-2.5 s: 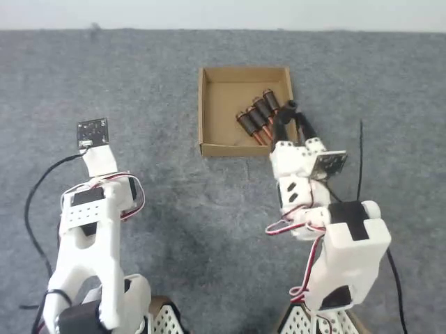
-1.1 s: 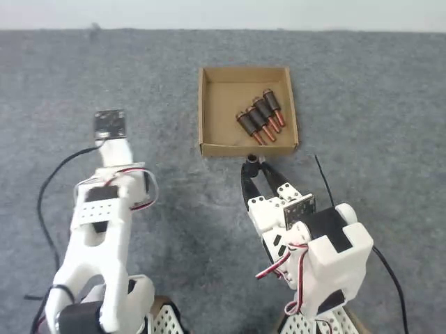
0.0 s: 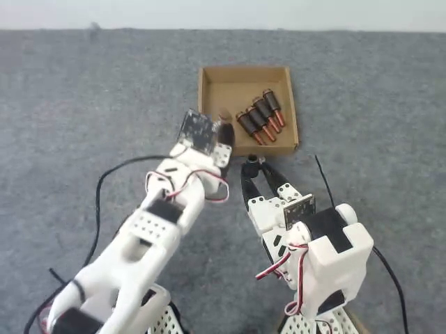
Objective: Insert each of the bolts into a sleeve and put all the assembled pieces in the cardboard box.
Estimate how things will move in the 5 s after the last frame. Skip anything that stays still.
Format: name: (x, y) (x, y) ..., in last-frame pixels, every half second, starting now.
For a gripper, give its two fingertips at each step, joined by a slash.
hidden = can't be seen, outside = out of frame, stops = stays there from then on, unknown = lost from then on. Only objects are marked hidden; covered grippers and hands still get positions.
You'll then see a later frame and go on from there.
copper bolt: (225, 121) (240, 128) (244, 136) (244, 132) (249, 129) (250, 128) (249, 131) (251, 132) (250, 138) (249, 152) (250, 156)
left gripper: (221, 122)/(229, 124) (235, 127)/(244, 129) (240, 135)/(249, 137) (240, 132)/(249, 134) (244, 128)/(254, 130) (245, 128)/(255, 129) (245, 130)/(255, 132) (247, 131)/(256, 133) (246, 137)/(255, 139) (244, 149)/(253, 151) (242, 150)/(253, 156)

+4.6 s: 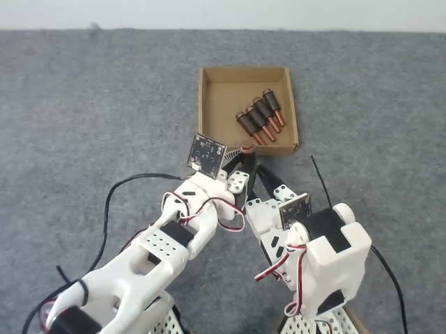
copper bolt: (248, 154) (251, 156) (252, 158) (253, 160) (254, 163) (254, 163) (256, 162) (260, 161) (263, 150) (276, 110) (276, 108)
black sleeve: (249, 168) (251, 167) (252, 167) (253, 167) (254, 166) (254, 166) (256, 166) (259, 165) (263, 154) (276, 113) (276, 109)
left gripper: (243, 152)/(252, 154) (241, 150)/(253, 157) (241, 149)/(254, 158) (237, 153)/(253, 162) (220, 158)/(239, 163) (163, 170)/(182, 169) (124, 187)/(139, 184) (124, 200)/(130, 200) stops
right gripper: (242, 169)/(259, 166) (244, 168)/(261, 165) (245, 167)/(261, 165) (245, 166)/(262, 164) (246, 166)/(263, 164) (246, 166)/(263, 164) (248, 165)/(266, 163) (252, 164)/(269, 162) (256, 153)/(272, 152) (269, 113)/(284, 112) (271, 109)/(285, 108)

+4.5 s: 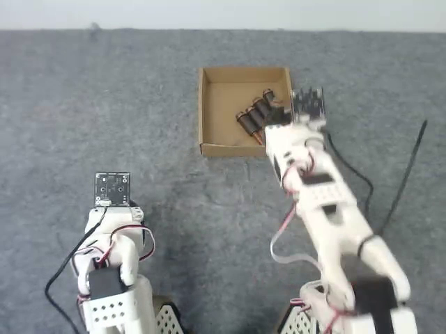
black sleeve: (276, 113) (276, 109) (276, 104) (276, 101) (274, 101) stops
assembled bolt and sleeve: (250, 128) (247, 129) (244, 131) (241, 132) stops
assembled bolt and sleeve: (260, 122) (257, 124) (254, 126) (251, 127) stops
assembled bolt and sleeve: (266, 113) (262, 114) (258, 115) (255, 116) stops
assembled bolt and sleeve: (274, 106) (272, 112) (271, 117) (270, 121) stops
right gripper: (269, 113)/(284, 112) (271, 109)/(285, 108) (272, 105)/(286, 104) (277, 107)/(289, 105) (291, 130)/(300, 128) (305, 153)/(312, 151) (307, 172)/(314, 171) (315, 176)/(322, 176) (327, 163)/(335, 164) (304, 201)/(311, 201) (297, 228)/(304, 226)

